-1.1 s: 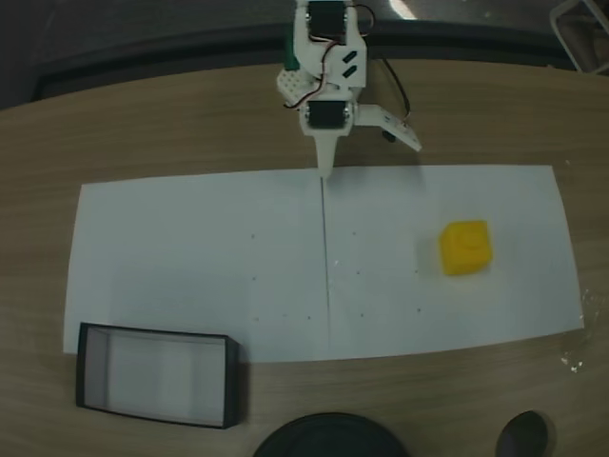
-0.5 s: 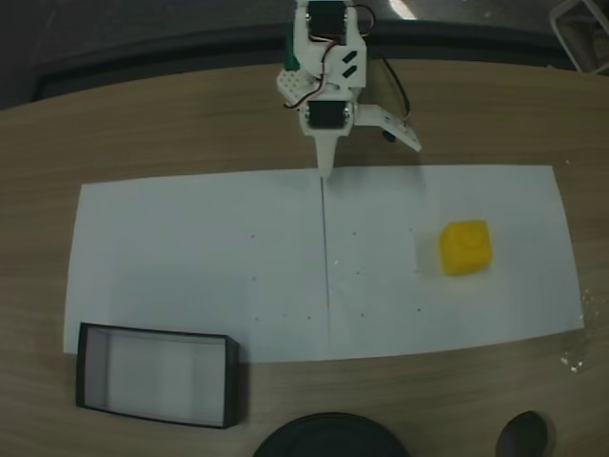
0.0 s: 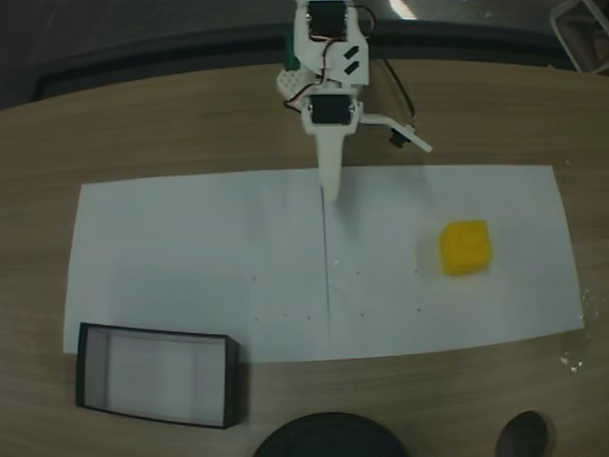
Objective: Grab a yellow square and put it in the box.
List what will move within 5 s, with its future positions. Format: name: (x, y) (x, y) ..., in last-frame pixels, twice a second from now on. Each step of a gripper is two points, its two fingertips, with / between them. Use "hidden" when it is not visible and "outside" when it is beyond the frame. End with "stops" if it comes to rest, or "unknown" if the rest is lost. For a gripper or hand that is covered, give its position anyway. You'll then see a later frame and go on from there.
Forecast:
yellow cube block: (465, 248) (465, 248) (465, 248) (465, 248) (465, 248) (463, 248) (460, 248) (446, 259) (295, 296) (117, 332) (132, 364)
white robot gripper: (331, 201)/(330, 189) (441, 164)/(409, 152) (479, 231)/(435, 189) (505, 243)/(462, 199) (499, 259)/(460, 215) (491, 267)/(453, 222) (477, 264)/(446, 226) (451, 267)/(431, 237) (288, 299)/(291, 268) (97, 331)/(124, 303) (125, 355)/(150, 319)

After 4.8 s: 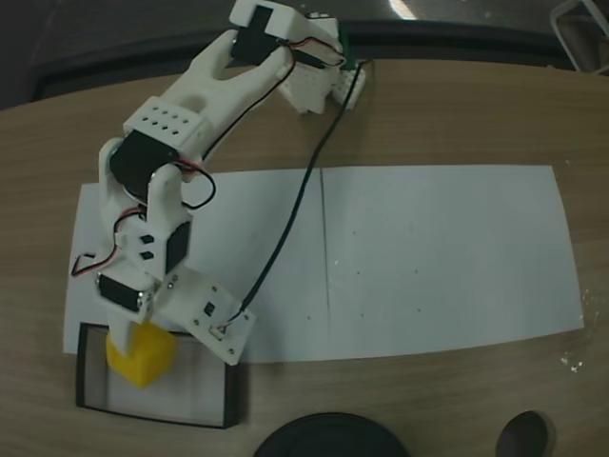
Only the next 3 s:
yellow cube block: (141, 352) (118, 382) (130, 385) stops
white robot gripper: (124, 354)/(147, 322) (127, 357)/(154, 315) (283, 271)/(285, 245) (343, 127)/(341, 117) (332, 76)/(331, 73) (322, 130)/(322, 124) (312, 185)/(313, 175)

